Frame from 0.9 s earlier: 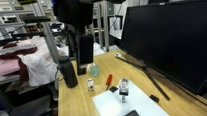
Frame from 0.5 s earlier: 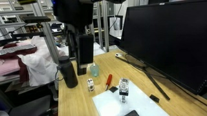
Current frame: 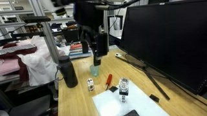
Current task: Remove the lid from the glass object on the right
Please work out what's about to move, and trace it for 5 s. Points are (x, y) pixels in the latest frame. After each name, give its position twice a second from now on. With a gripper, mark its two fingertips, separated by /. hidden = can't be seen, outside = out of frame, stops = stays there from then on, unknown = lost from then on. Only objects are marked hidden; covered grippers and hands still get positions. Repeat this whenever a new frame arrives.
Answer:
gripper: (98, 65)/(87, 54) (122, 65)/(110, 59) (125, 65)/(114, 59) (127, 75)/(117, 66) (128, 83)/(119, 73) (127, 82)/(120, 72) (126, 83)/(119, 73) (126, 83)/(120, 75) (125, 81)/(123, 79) (125, 81)/(124, 80) (126, 78)/(125, 77)

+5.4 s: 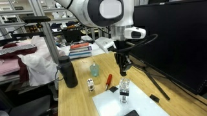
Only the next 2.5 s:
small round shiny lid: (123, 74) (108, 84) (98, 94) (96, 104) (95, 106) (94, 107)
gripper: (124, 75)/(123, 74) (108, 81)/(106, 80) (98, 96)/(97, 95) (97, 105)/(95, 104) (104, 103)/(94, 99) (106, 102)/(93, 96)

